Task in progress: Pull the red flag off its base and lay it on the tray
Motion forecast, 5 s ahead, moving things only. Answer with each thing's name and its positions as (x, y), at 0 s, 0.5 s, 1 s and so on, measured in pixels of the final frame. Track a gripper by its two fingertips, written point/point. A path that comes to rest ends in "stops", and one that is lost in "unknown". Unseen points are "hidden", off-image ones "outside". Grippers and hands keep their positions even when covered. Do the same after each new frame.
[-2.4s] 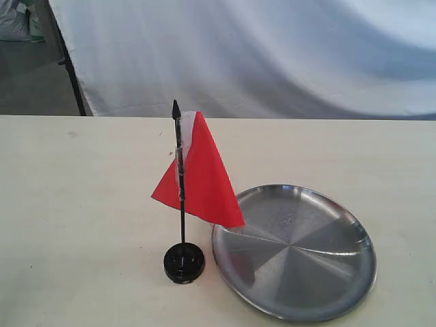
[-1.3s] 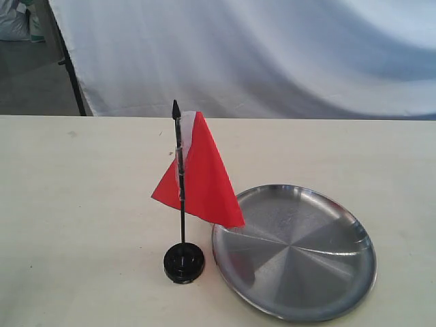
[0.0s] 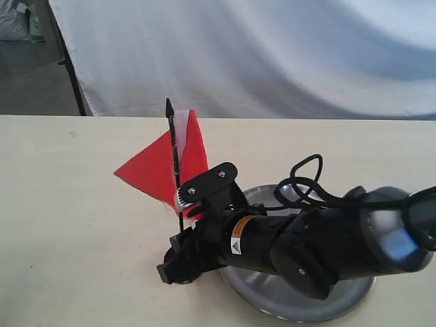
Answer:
red flag on black pole: (170, 169) (163, 174) (172, 158) (207, 104) (265, 123) (254, 182) (250, 222) (250, 229) stops
robot's right gripper: (171, 244)/(197, 227) (161, 230)/(181, 218) (173, 230)/(175, 229) (187, 159)/(190, 158) (259, 185)/(261, 185) (268, 249)/(270, 248) (263, 275)/(290, 258) (280, 261)/(294, 252) (285, 183)/(285, 183) (326, 103)/(327, 103) (426, 154)/(426, 154)

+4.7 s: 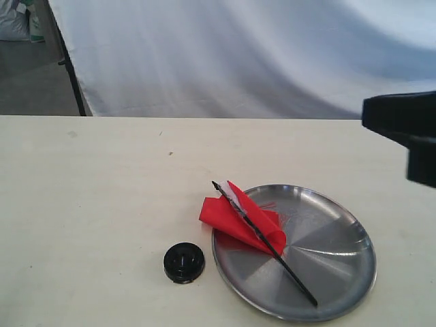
robot's right gripper: (366, 108)/(367, 108) outside outside outside outside outside outside outside outside stops

